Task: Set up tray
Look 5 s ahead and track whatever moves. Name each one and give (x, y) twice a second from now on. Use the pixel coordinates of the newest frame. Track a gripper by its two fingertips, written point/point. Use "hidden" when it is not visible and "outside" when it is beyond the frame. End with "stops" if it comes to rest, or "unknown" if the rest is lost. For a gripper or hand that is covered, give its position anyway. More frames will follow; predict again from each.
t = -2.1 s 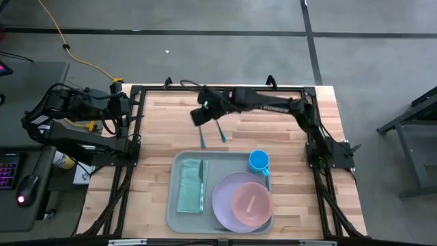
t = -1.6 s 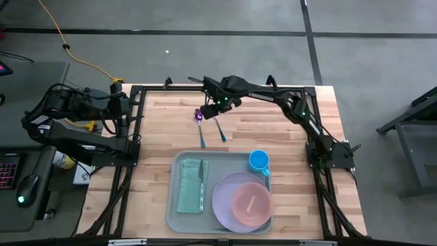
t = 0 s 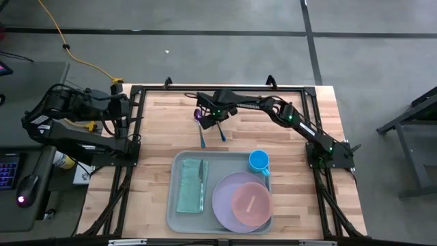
iridescent fork: (218, 124) (218, 124) (218, 124) (217, 125) (215, 129) (205, 152) (183, 176) (176, 179) (182, 181) (189, 184) (192, 186)
robot's right gripper: (213, 127)/(218, 124) (214, 128)/(218, 126) (215, 128)/(216, 128) (215, 129)/(215, 128) (213, 124)/(213, 124) (202, 151)/(202, 151) (182, 173)/(182, 173) (176, 176)/(176, 176) (190, 180)/(190, 180) (190, 183)/(190, 183) (192, 184)/(192, 184)

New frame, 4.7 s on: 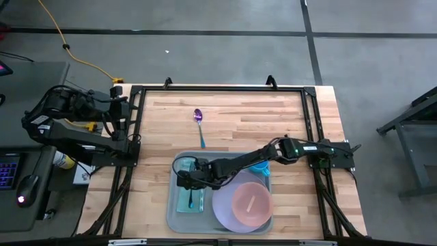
robot's left gripper: (141, 110)/(141, 122) (141, 110)/(141, 122) (140, 110)/(140, 123) (140, 111)/(140, 124) (140, 111)/(140, 124) (140, 111)/(140, 124) (140, 112)/(140, 124) (140, 110)/(141, 122) (174, 100)/(179, 110) (181, 86)/(189, 90) (181, 105)/(190, 108)
robot's right gripper: (190, 183)/(190, 183) (192, 184)/(192, 184) (191, 184)/(191, 184) (190, 186)/(192, 186) (186, 183)/(189, 183) (182, 155)/(185, 155) (196, 123)/(199, 123) (205, 110)/(207, 109) (260, 77)/(263, 75) (313, 71)/(316, 68) (322, 68)/(325, 65)

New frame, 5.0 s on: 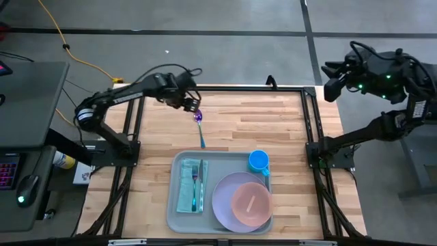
iridescent spoon: (200, 128) (200, 128) (200, 128) (200, 128) (200, 128) (201, 128) (200, 127) (199, 123) (197, 116) (169, 117) (164, 138)
robot's left gripper: (181, 105)/(190, 108) (192, 118)/(201, 119) (194, 123)/(204, 123) (195, 126)/(204, 125) (196, 128)/(205, 128) (198, 127)/(203, 127) (200, 126)/(200, 126) (199, 123)/(199, 123) (199, 115)/(199, 115) (168, 115)/(168, 115) (161, 138)/(161, 138)

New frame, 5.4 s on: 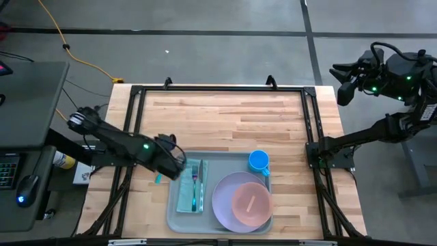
iridescent spoon: (166, 159) (175, 169) (184, 183) (183, 174) (175, 159) (155, 144) (143, 142) (158, 149) (173, 160) (181, 169) (186, 178)
robot's left gripper: (165, 158)/(165, 158) (175, 168)/(175, 168) (184, 184)/(184, 184) (187, 175)/(187, 175) (176, 159)/(176, 159) (155, 142)/(155, 142) (145, 142)/(145, 142) (158, 147)/(158, 147) (174, 159)/(174, 159) (182, 169)/(182, 169) (187, 177)/(187, 177)
robot's right gripper: (327, 71)/(330, 68) (324, 75)/(326, 72) (322, 81)/(324, 78) (329, 89)/(330, 85) (342, 89)/(342, 86) (342, 89)/(343, 86) (342, 89)/(343, 86) (342, 89)/(343, 86) (342, 89)/(343, 85) (342, 90)/(343, 87) (342, 93)/(342, 89)

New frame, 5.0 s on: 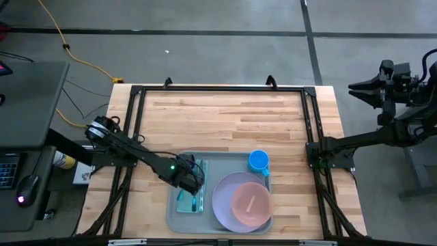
iridescent spoon: (186, 178) (187, 180) (188, 182) (191, 183) stops
robot's left gripper: (187, 177)/(187, 177) (187, 180)/(187, 180) (189, 182)/(189, 182) (190, 181)/(191, 181) (193, 180)/(197, 182) (193, 170)/(197, 172) (207, 165)/(207, 166) (184, 125)/(185, 126) (163, 121)/(164, 122) (157, 124)/(157, 125) (152, 123)/(153, 124)
robot's right gripper: (342, 93)/(342, 89) (342, 95)/(342, 91) (342, 95)/(342, 91) (342, 95)/(342, 91) (342, 96)/(342, 92) (342, 96)/(342, 92) (341, 96)/(341, 92) (326, 98)/(327, 94) (278, 111)/(278, 110) (204, 147)/(204, 147) (205, 159)/(205, 159)

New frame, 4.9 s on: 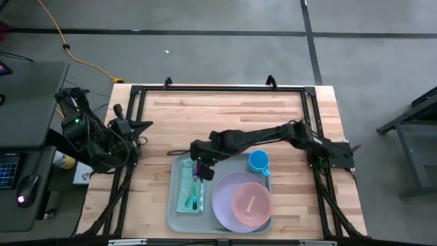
robot's right gripper: (204, 158)/(204, 158) (207, 166)/(207, 166) (207, 171)/(207, 171) (205, 170)/(205, 170) (204, 168)/(204, 168) (200, 167)/(200, 167) (198, 170)/(198, 170) (194, 170)/(194, 170) (191, 173)/(191, 173) (198, 173)/(198, 173) (197, 168)/(197, 168)

